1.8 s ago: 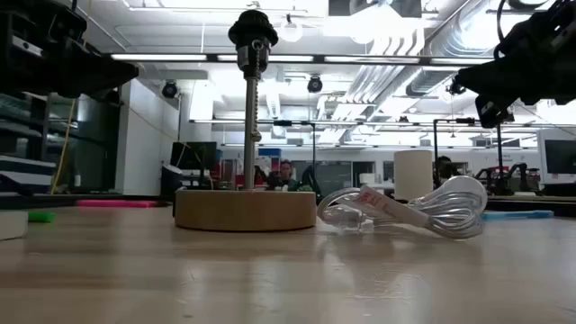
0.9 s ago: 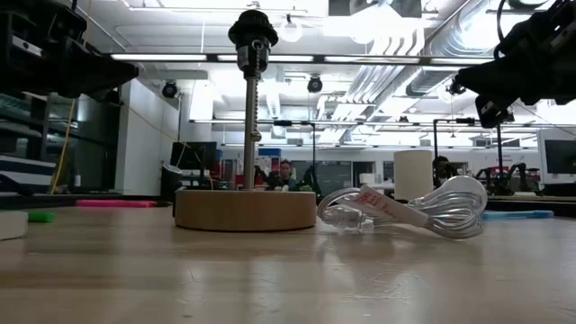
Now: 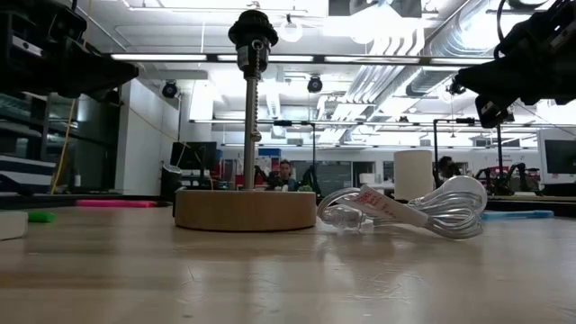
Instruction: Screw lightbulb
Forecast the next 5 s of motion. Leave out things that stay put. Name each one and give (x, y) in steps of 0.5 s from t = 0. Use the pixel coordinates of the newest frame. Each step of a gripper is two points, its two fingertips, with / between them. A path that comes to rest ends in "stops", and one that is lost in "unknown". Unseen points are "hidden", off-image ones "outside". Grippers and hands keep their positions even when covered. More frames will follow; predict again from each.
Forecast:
white light bulb: (459, 197) (459, 197) (459, 197) (459, 197) (459, 197) (459, 197) (459, 197) (459, 197) (463, 197) (435, 165) (384, 111)
robot's left gripper: (139, 74)/(138, 74) (139, 74)/(138, 74) (154, 23)/(154, 23) outside outside outside outside (212, 1)/outside (211, 2)/outside (209, 6)/outside (211, 7)/outside
robot's right gripper: (456, 78)/(454, 80) (456, 78)/(454, 80) (456, 78)/(454, 80) (455, 78)/(454, 80) (466, 5)/(464, 8) outside (383, 52)/(385, 54) (426, 148)/(436, 149) (438, 194)/(449, 190) (445, 213)/(453, 209) (394, 148)/(401, 151)

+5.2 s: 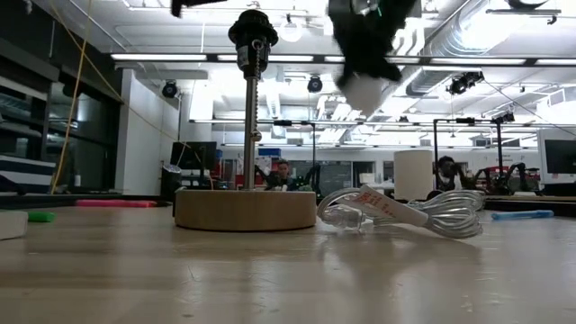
robot's right gripper: (335, 79)/(343, 88) outside outside outside outside outside outside outside outside outside outside

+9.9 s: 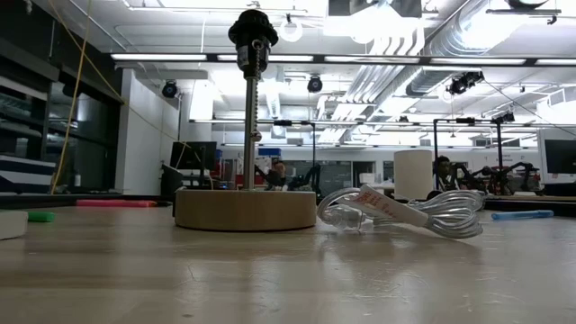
white light bulb: hidden (324, 2) (316, 19) (310, 23) (305, 20) (304, 18) (304, 18) (304, 18) (300, 16) (284, 2) hidden
robot's left gripper: outside outside (294, 7)/outside (293, 32)/(296, 24) (294, 39)/(299, 31) (296, 37)/(299, 32) (295, 37)/(298, 33) (296, 37)/(299, 33) (292, 41)/(295, 37) outside outside
robot's right gripper: outside outside/(334, 6) (331, 27)/(331, 33) (321, 26)/(322, 31) (315, 23)/(316, 28) (312, 20)/(313, 25) (313, 18)/(314, 21) (313, 18)/(316, 22) (322, 16)/(324, 19) outside outside

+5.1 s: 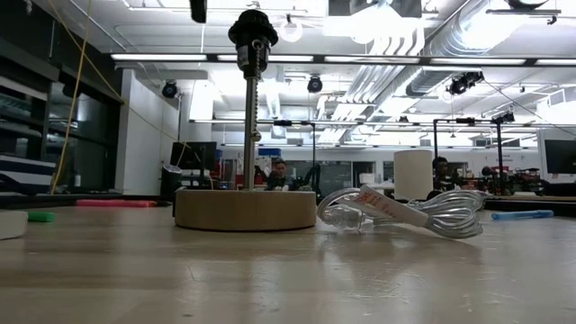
robot's left gripper: outside outside outside outside (268, 5)/outside (265, 13)/outside (270, 26)/(278, 7) (271, 18)/(279, 1) stops

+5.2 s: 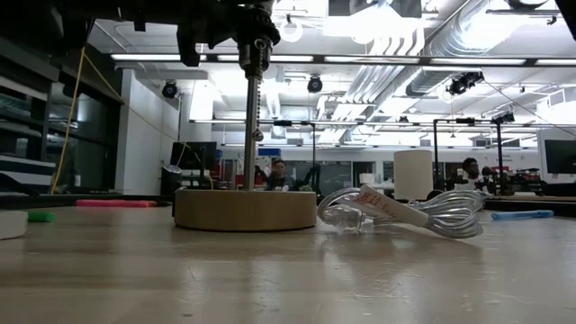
robot's left gripper: (270, 19)/(279, 1) (270, 27)/(281, 6) (270, 26)/(282, 5) (273, 20)/outside (275, 16)/outside (273, 22)/outside (269, 27)/outside (264, 29)/(282, 0) (262, 17)/outside (236, 7)/outside outside

